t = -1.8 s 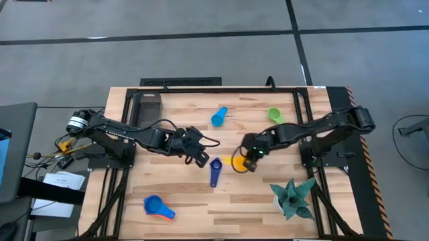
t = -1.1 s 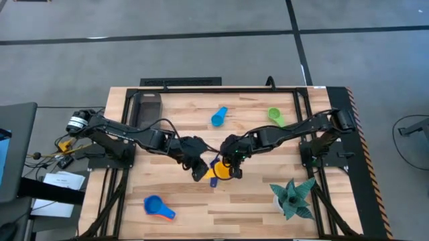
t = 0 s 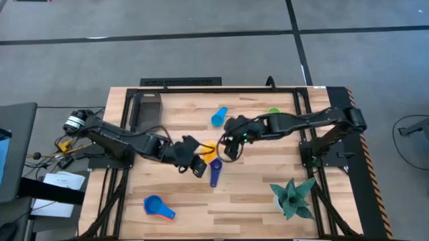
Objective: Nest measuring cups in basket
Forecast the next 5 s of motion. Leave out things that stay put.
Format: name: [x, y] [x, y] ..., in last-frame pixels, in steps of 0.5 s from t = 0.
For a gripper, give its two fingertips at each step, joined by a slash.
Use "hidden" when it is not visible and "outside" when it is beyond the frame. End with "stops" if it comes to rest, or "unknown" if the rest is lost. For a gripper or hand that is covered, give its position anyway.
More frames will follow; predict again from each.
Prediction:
yellow measuring cup: [207, 154] [198, 138] [204, 141] [209, 145] [214, 149] [210, 158] [190, 178] [177, 187] [174, 188] [177, 187] [176, 182]
robot's left gripper: [205, 160]/[205, 160] [199, 150]/[199, 150] [202, 151]/[202, 151] [201, 150]/[202, 151] [206, 136]/[209, 140] [202, 141]/[206, 145] [161, 144]/[166, 147] [154, 151]/[159, 155] [148, 163]/[153, 166] [163, 170]/[168, 175] [167, 184]/[171, 188]
robot's right gripper: [220, 143]/[223, 136] [210, 130]/[215, 125] [205, 135]/[208, 132] [211, 138]/[211, 138] [216, 140]/[217, 140] [214, 144]/[214, 144] [190, 170]/[190, 169] [175, 177]/[175, 176] [173, 181]/[173, 181] [180, 182]/[181, 181] [178, 172]/[179, 171]

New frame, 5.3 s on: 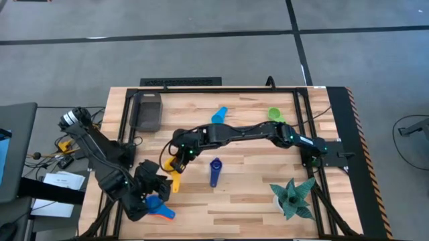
yellow measuring cup: [173, 171] [172, 171] [171, 176] [165, 187] [158, 200] [153, 210] [154, 210] [155, 209] [155, 207] [156, 204] [156, 203]
robot's left gripper: [170, 178]/[175, 181] [174, 177]/[176, 178] [174, 186]/[174, 186] [159, 208]/[159, 208] [153, 216]/[153, 216] [151, 219]/[151, 219] [148, 217]/[151, 219] [143, 230]/[147, 233] [155, 232]/[156, 233] [167, 225]/[167, 225] [164, 224]/[164, 224]
robot's right gripper: [176, 163]/[177, 163] [175, 164]/[176, 163] [178, 166]/[179, 164] [180, 177]/[183, 170] [179, 179]/[182, 171] [179, 178]/[182, 170] [179, 177]/[182, 169] [186, 174]/[188, 165] [188, 162]/[190, 152] [190, 159]/[192, 149] [179, 174]/[179, 167]

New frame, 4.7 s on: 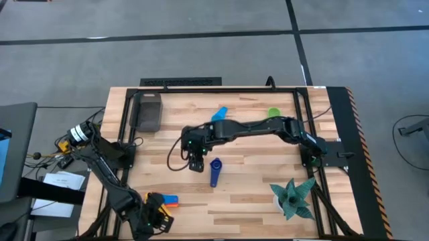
robot's left gripper: [165, 224]/[165, 224] [163, 224]/[163, 224] [162, 221]/[162, 221] [165, 216]/[165, 216] [168, 212]/[168, 212] [169, 212]/[169, 212] [171, 208]/[171, 208] [170, 208]/[170, 208] [157, 200]/[157, 200] [148, 202]/[148, 202] [152, 195]/[152, 195]
robot's right gripper: [190, 163]/[191, 153] [177, 183]/[177, 177] [180, 194]/[179, 191] [176, 194]/[175, 191] [180, 201]/[179, 198] [174, 193]/[174, 190] [177, 201]/[176, 197] [177, 193]/[176, 190] [176, 170]/[176, 168] [186, 143]/[186, 140] [191, 130]/[192, 127]

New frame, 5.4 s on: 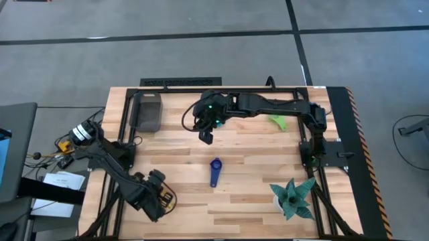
green measuring cup: [276, 117] [276, 117] [276, 117] [276, 117] [276, 117] [276, 117] [276, 117] [274, 117] [258, 117] [242, 116] [233, 117]
robot's left gripper: [160, 188]/[160, 188] [169, 186]/[169, 186] [177, 167]/[179, 168] [193, 149]/[198, 152] [193, 140]/[197, 143] [188, 131]/[192, 134] [187, 129]/[191, 132] [187, 128]/[192, 131] [189, 130]/[194, 132] [203, 127]/[208, 130] [217, 125]/[221, 129]
robot's right gripper: [194, 131]/[194, 128] [199, 125]/[200, 123] [236, 110]/[237, 107] [269, 106]/[272, 103] [272, 112]/[280, 108] [269, 113]/[276, 110] [274, 110]/[279, 107] [276, 113]/[280, 111] [272, 109]/[273, 108] [244, 109]/[244, 109] [233, 113]/[233, 113]

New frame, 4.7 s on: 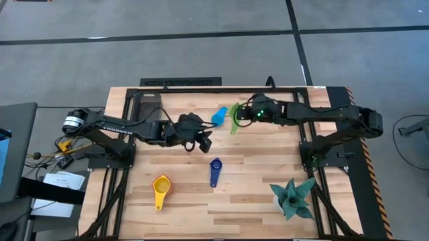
green measuring cup: [235, 116] [231, 117] [227, 119] [208, 136] [179, 164] [161, 184] [161, 189] stops
robot's left gripper: [208, 126]/[212, 130] [221, 126]/[225, 130] [225, 126]/[226, 127] [215, 135]/[216, 135] [174, 178]/[174, 178] [161, 196]/[161, 196] [160, 200]/[160, 200] [153, 208]/[156, 209] [157, 209]/[159, 210] [181, 191]/[181, 191] [178, 203]/[178, 203]
robot's right gripper: [238, 111]/[239, 111] [231, 115]/[232, 115] [229, 116]/[229, 116] [227, 117]/[229, 117] [225, 119]/[228, 117] [225, 117]/[228, 116] [225, 123]/[228, 123] [224, 123]/[228, 122] [220, 141]/[223, 139] [217, 145]/[219, 144] [218, 143]/[219, 143]

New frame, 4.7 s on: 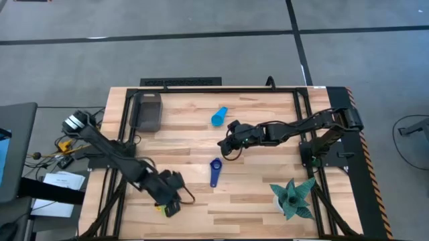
light blue measuring cup: [219, 117] [219, 117] [219, 117] [219, 117] [219, 117] [219, 117] [220, 125] [222, 139] [223, 147] stops
robot's left gripper: [182, 200]/[182, 200] [175, 204]/[175, 204] [165, 205]/[165, 205] [180, 171]/[180, 171] [183, 151]/[183, 151] stops
robot's right gripper: [217, 144]/[219, 143] [218, 143]/[218, 143] [218, 143]/[218, 143] [222, 133]/[225, 131] [219, 125]/[222, 119] [216, 129]/[217, 124] [222, 128]/[223, 127] [213, 142]/[215, 140] [218, 146]/[216, 140] [216, 147]/[214, 144] [217, 148]/[216, 144]

